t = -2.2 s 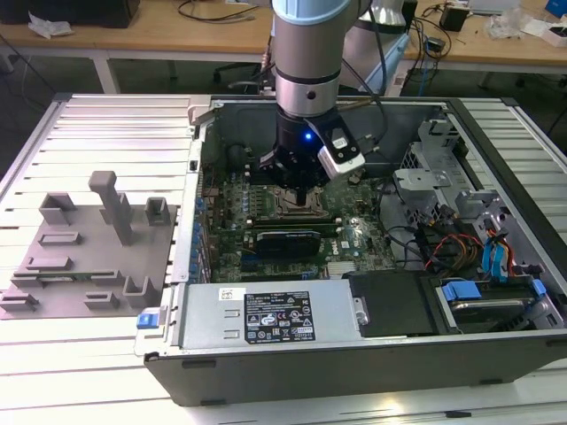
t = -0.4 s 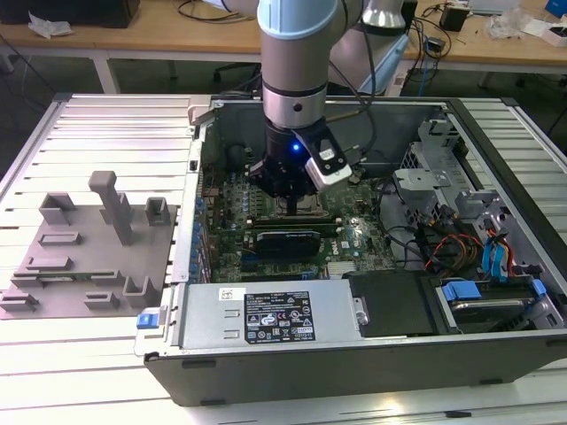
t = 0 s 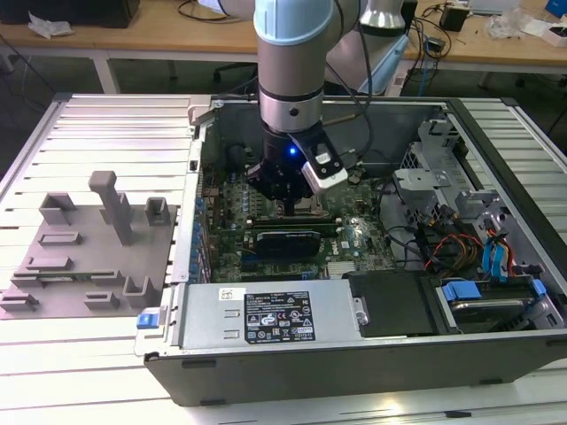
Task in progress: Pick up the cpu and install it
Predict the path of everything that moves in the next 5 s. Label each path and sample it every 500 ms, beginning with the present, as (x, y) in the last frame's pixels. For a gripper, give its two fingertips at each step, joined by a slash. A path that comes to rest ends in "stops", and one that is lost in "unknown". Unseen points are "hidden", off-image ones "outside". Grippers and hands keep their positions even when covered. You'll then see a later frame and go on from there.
gripper: (289, 213)/(289, 213) (288, 215)/(288, 215) (287, 216)/(287, 216) (286, 217)/(285, 217) (285, 219)/(285, 219) (284, 221)/(283, 221) (283, 221)/(283, 221) (284, 215)/(284, 216) (283, 215)/(283, 215) (276, 215)/(276, 215) (277, 218)/(276, 218)

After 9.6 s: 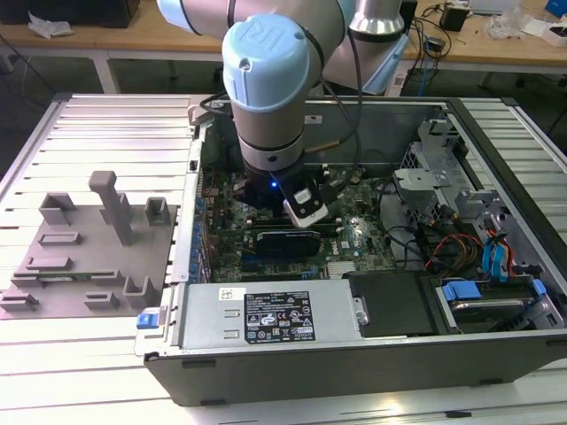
gripper: (278, 214)/(277, 214) (278, 217)/(277, 217) (278, 216)/(278, 217) (275, 215)/(275, 216) (274, 215)/(274, 215) (273, 215)/(273, 215) (274, 208)/(273, 208) (275, 200)/(275, 200) (277, 199)/(277, 199) (286, 203)/(285, 203) (293, 206)/(292, 206)

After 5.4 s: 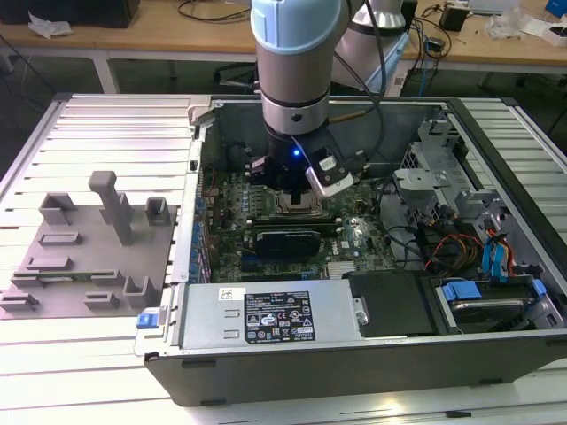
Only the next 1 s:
gripper: (295, 202)/(295, 202) (302, 198)/(302, 198) (303, 192)/(302, 192)

